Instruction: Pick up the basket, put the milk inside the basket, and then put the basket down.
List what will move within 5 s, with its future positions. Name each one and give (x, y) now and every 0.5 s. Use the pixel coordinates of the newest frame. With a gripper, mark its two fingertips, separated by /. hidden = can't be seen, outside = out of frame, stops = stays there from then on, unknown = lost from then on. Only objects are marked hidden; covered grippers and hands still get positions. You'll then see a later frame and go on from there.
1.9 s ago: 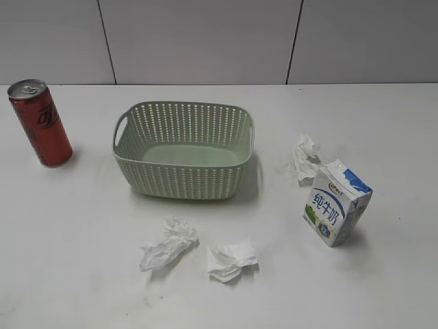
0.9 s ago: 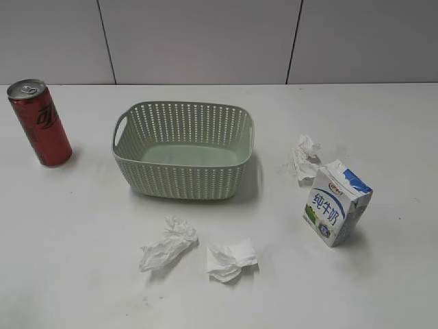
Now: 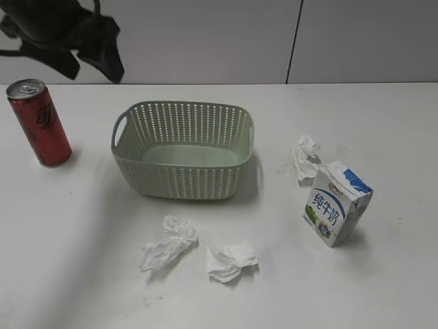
green plastic basket: (184, 151) (184, 150) (181, 136) (178, 121) (175, 111) (174, 113) (174, 114) (173, 114) stops
robot's left gripper: (82, 79)/(120, 84) (114, 138)/(145, 143) (132, 143)/(132, 143) (119, 112)/(119, 112) (116, 104)/(116, 104) (115, 106)/(115, 106) (114, 107)/(114, 107) stops
robot's right gripper: outside outside outside outside outside outside outside (366, 177)/(406, 163) (327, 207)/(364, 189) (326, 222)/(354, 208) (332, 219)/(349, 210)

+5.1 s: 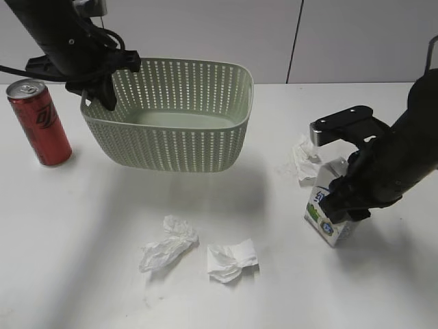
green plastic basket: (170, 115) (170, 115) (170, 115) (170, 115) (167, 121) (169, 121) (174, 121) (182, 132) (185, 147) (186, 152) (186, 152)
white and blue milk carton: (339, 202) (340, 126) (274, 28) (209, 84) (195, 108) (195, 108) (200, 106) (206, 118) (208, 135) (208, 141) (208, 141)
robot's left gripper: (111, 106)/(111, 106) (111, 106)/(111, 106) (111, 106)/(111, 106) (111, 106)/(111, 106) (108, 108)/(108, 108) (110, 108)/(110, 108) (116, 105)/(116, 105) (129, 123)/(129, 123) (133, 138)/(142, 137) (106, 110)/(145, 108) (40, 23)/(87, 23)
robot's right gripper: (333, 216)/(350, 207) (333, 144)/(353, 136) (265, 19)/(286, 13) (189, 109)/(205, 98) (179, 127)/(205, 110) outside outside outside outside outside outside

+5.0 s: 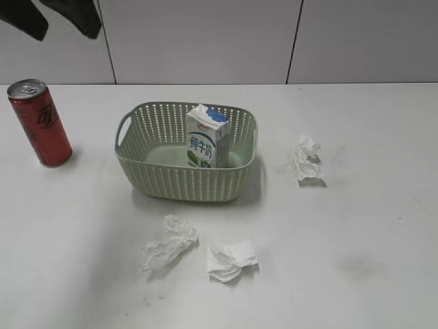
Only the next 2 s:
robot's left gripper: (46, 30)/(92, 30) outside outside outside outside

